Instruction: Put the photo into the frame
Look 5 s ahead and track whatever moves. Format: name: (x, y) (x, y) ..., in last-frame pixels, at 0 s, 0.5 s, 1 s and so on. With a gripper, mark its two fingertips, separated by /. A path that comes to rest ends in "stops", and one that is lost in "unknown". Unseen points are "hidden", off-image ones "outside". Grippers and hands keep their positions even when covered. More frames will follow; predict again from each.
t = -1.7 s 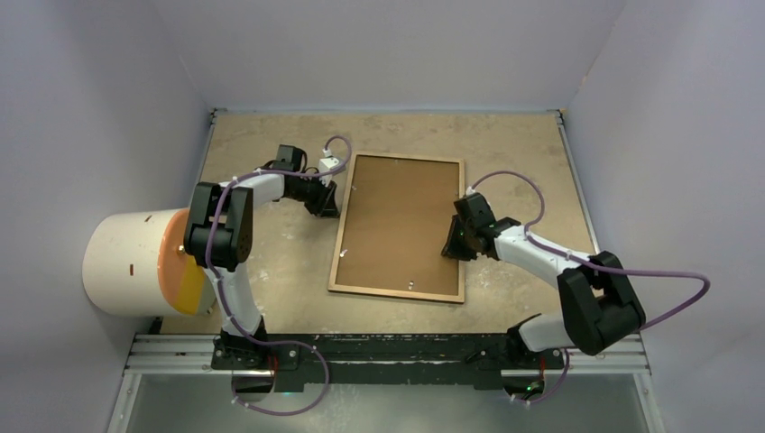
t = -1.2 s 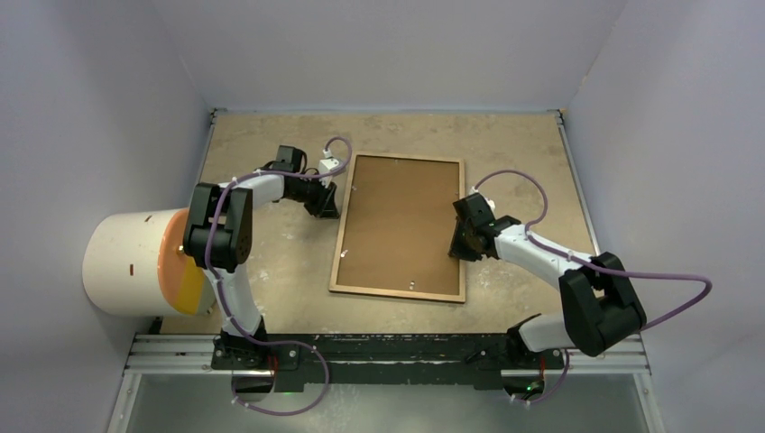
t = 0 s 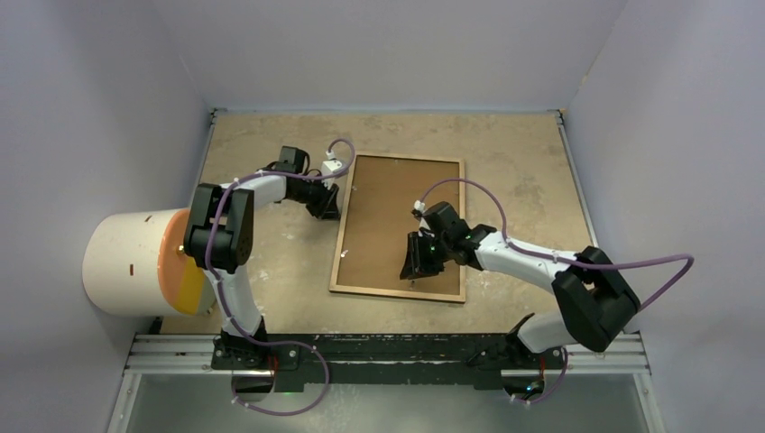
robot's left gripper: (339, 214)/(341, 217) (338, 215)/(340, 218) (338, 215)/(340, 218) (338, 215)/(340, 218) (338, 215)/(340, 218) (337, 218)/(339, 221) (337, 229)/(339, 233) (359, 254)/(360, 259) (320, 201)/(326, 214) (283, 186)/(297, 196) (282, 192)/(296, 201)
robot's right gripper: (401, 276)/(407, 276) (401, 280)/(406, 279) (408, 283)/(413, 282) (410, 286)/(415, 285) (407, 289)/(412, 289) (411, 268)/(430, 269) (458, 217)/(486, 231) (443, 189)/(469, 201) (393, 186)/(423, 185) (346, 239)/(363, 232) (355, 239)/(358, 237)

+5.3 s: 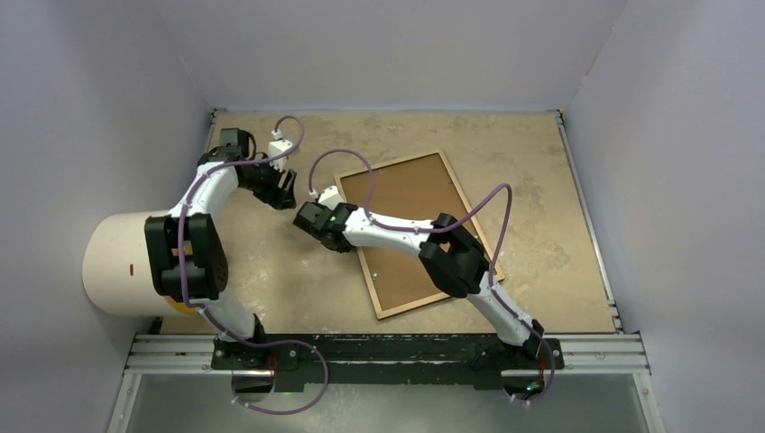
picture frame with photo: (415, 230) (396, 219) (376, 209) (360, 201) (349, 199) (345, 198) (378, 205) (388, 224) (392, 232) stops
robot's left gripper: (282, 195)/(296, 205) (282, 194)/(296, 204) (287, 200)/(301, 209) (280, 148)/(294, 158) (308, 147)/(321, 157) (324, 136)/(337, 148) (332, 147)/(344, 159) (307, 208)/(317, 218) (319, 211)/(329, 222) stops
robot's right gripper: (354, 240)/(360, 237) (355, 240)/(359, 238) (328, 215)/(332, 214) (324, 154)/(328, 155) (323, 146)/(326, 149) (343, 153)/(345, 156) (392, 146)/(405, 167) (417, 193)/(434, 212) (426, 209)/(443, 227) (427, 223)/(447, 240) (428, 217)/(451, 234)

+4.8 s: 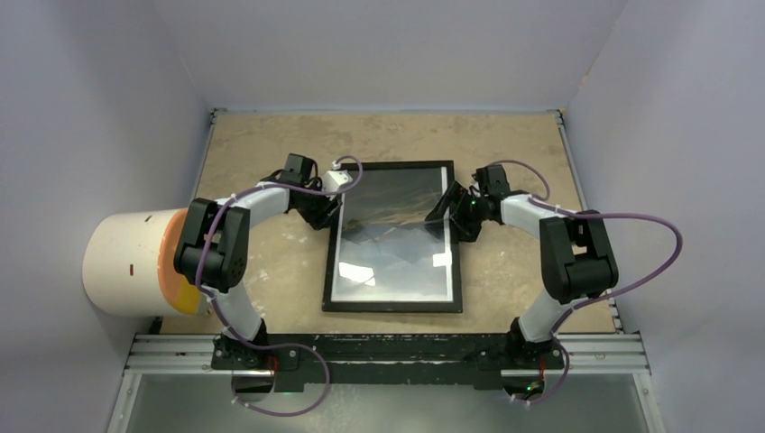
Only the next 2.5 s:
robot's left gripper: (321, 215)/(331, 226) (325, 216)/(334, 228) (309, 210)/(326, 227) (270, 200)/(299, 213) (274, 206)/(304, 218) (273, 196)/(304, 208)
robot's right gripper: (427, 219)/(448, 236) (439, 216)/(466, 229) (459, 212)/(489, 223) (504, 209)/(534, 225) (512, 202)/(542, 218) (495, 203)/(527, 212)

